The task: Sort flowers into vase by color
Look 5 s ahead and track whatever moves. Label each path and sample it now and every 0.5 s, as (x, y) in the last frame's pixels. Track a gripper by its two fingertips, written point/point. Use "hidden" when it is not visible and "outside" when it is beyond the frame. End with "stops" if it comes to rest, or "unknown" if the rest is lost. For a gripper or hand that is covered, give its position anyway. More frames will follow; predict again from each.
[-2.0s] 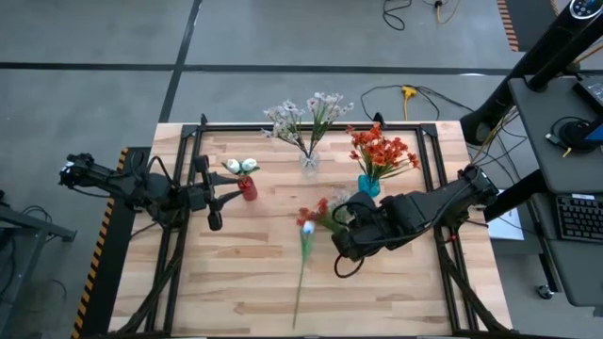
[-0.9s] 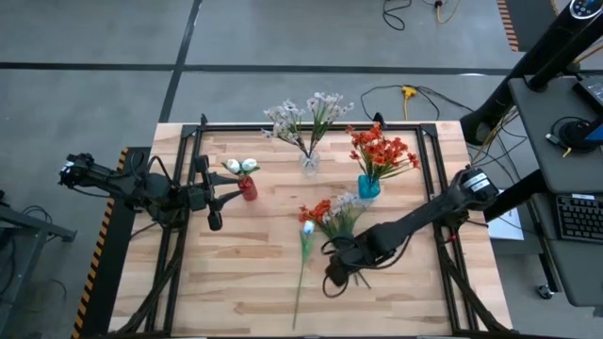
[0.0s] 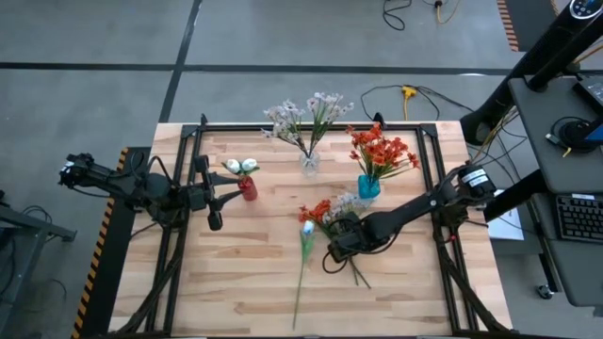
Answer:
white blossom sprig: (347, 224) (347, 224) (344, 223) (344, 223) (349, 213) (329, 199) (326, 214) (323, 230) (319, 246) stops
robot's left gripper: (243, 182)/(245, 190) (243, 182)/(245, 190) (243, 182)/(245, 190) (243, 181)/(245, 189) (243, 190)/(244, 198) (262, 227)/(261, 235) (277, 255)/(276, 262) (286, 256)/(285, 266) (296, 249)/(296, 266) (300, 262)/(299, 263) (298, 256)/(298, 256)
robot's right gripper: (342, 246)/(353, 240) (343, 246)/(351, 242) (345, 245)/(348, 243) (348, 243)/(348, 243) (352, 233)/(352, 233) (340, 221)/(340, 221) (317, 237)/(317, 237) (306, 253)/(306, 253) (304, 258)/(304, 258) (301, 258)/(301, 258) (301, 255)/(301, 251)

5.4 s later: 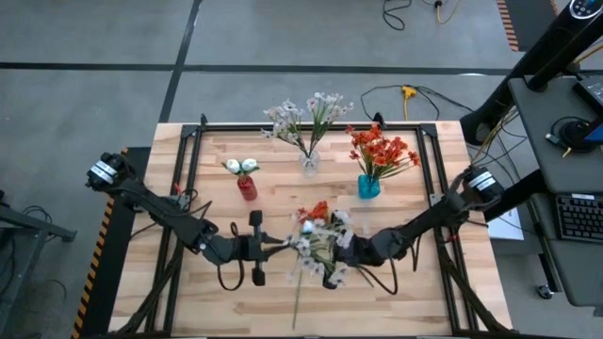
white blossom sprig: (322, 248) (318, 245) (314, 243) (310, 223) (305, 177) (303, 144) (307, 135) (310, 129) stops
robot's left gripper: (291, 244)/(291, 244) (289, 239)/(289, 239) (289, 238)/(289, 239) (279, 225)/(280, 238) (255, 205)/(257, 220) (240, 192)/(243, 204) stops
robot's right gripper: (299, 252)/(302, 235) (289, 247)/(293, 227) (285, 240)/(286, 236) (282, 230)/(282, 229) (286, 173)/(286, 172) (293, 147)/(293, 147) (302, 136)/(302, 136) stops

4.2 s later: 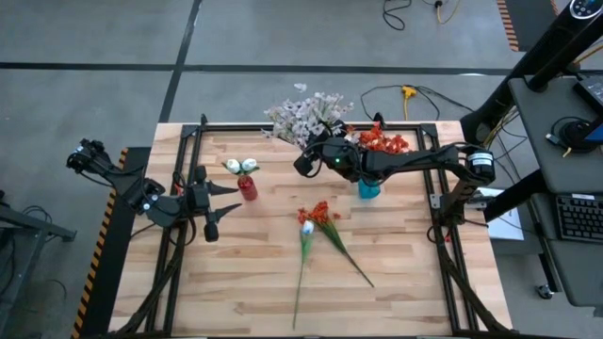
white blossom sprig: (310, 128) (311, 130) (311, 132) (312, 134) (308, 138) (304, 142) (302, 145) (302, 147) (302, 148) stops
robot's left gripper: (239, 191)/(242, 203) (239, 191)/(242, 203) (239, 191)/(241, 203) (239, 191)/(241, 203) (239, 191)/(241, 203) (239, 191)/(241, 203) (239, 191)/(241, 203) (240, 191)/(243, 203) (247, 209)/(248, 222) (247, 235)/(249, 246) (255, 269)/(258, 279)
robot's right gripper: (302, 134)/(302, 133) (303, 137)/(303, 136) (303, 137)/(303, 136) (301, 138)/(306, 134) (301, 141)/(309, 133) (303, 146)/(314, 134) (307, 147)/(319, 134) (310, 146)/(323, 132) (330, 192)/(339, 176) (358, 239)/(364, 221) (377, 258)/(382, 241)

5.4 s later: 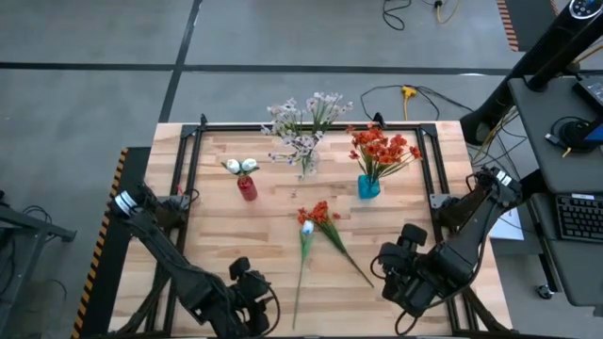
white tulip: (303, 258) (303, 258) (303, 258) (302, 257) (299, 255) (296, 254) (284, 255) (277, 257) (269, 261) (262, 259) (246, 236)
orange flower sprig: (331, 233) (331, 233) (331, 233) (336, 235) (344, 238) (353, 241) stops
robot's left gripper: (271, 284)/(275, 295) (290, 281)/(295, 291) (299, 262)/(307, 274) (301, 264)/(305, 269) (297, 263)/(297, 263) (286, 260)/(286, 260) (265, 263)/(266, 263) (258, 251)/(258, 251) (256, 256)/(256, 256) (260, 258)/(260, 258) (251, 235)/(251, 235)
robot's right gripper: (383, 269)/(389, 252) (384, 273)/(389, 256) (386, 261)/(391, 244) (382, 258)/(388, 242) (381, 261)/(386, 245) (377, 260)/(381, 243) (358, 255)/(362, 238) (337, 251)/(340, 233) (322, 260)/(325, 241) (294, 262)/(295, 243) (287, 262)/(289, 243)

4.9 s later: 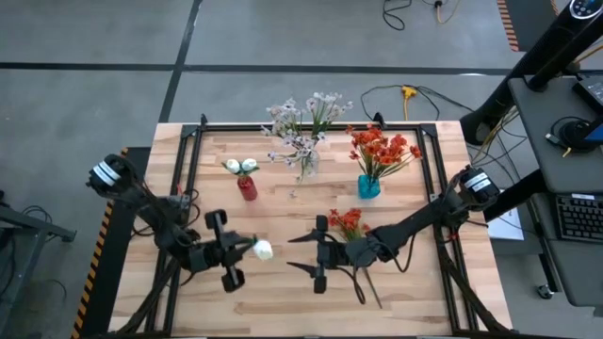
white tulip: (256, 246) (207, 197) (203, 153) (202, 126) (201, 132) (210, 129) (217, 131) (224, 132) (227, 129) (233, 131) (233, 131)
robot's left gripper: (256, 244)/(256, 244) (217, 200)/(217, 200) (200, 153)/(200, 153) (210, 135)/(210, 135) (210, 145)/(210, 145) (220, 140)/(220, 140) (225, 142)/(225, 142) (229, 143)/(229, 143) (232, 141)/(232, 141) stops
robot's right gripper: (287, 261)/(288, 243) (288, 262)/(289, 243) (287, 259)/(289, 240) (286, 256)/(288, 237) (286, 252)/(287, 234) (285, 249)/(287, 231) stops

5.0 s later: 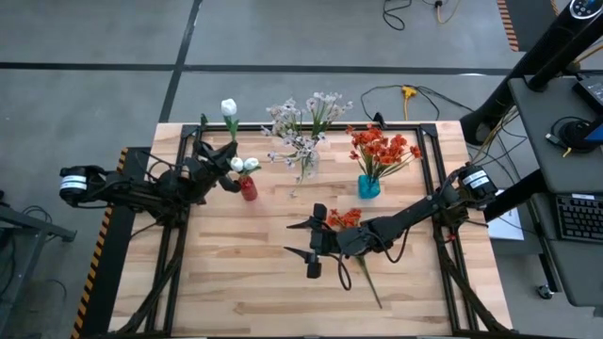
white tulip: (233, 131) (235, 133) (241, 139) (246, 151) (244, 155) stops
robot's left gripper: (236, 142)/(236, 142) (239, 144)/(239, 144) (238, 143)/(240, 144) (236, 142)/(240, 147) (223, 142)/(228, 147) (229, 151)/(233, 157) (226, 156)/(232, 162) (219, 174)/(225, 181) (230, 209)/(234, 217) (233, 247)/(232, 256) (233, 236)/(234, 245)
robot's right gripper: (284, 245)/(287, 228) (284, 245)/(287, 228) (284, 245)/(287, 228) (284, 246)/(287, 228) (291, 248)/(293, 230) (322, 260)/(326, 244) (362, 264)/(371, 252) (361, 262)/(376, 247) (349, 257)/(363, 245) (350, 256)/(359, 247) (352, 253)/(355, 251)

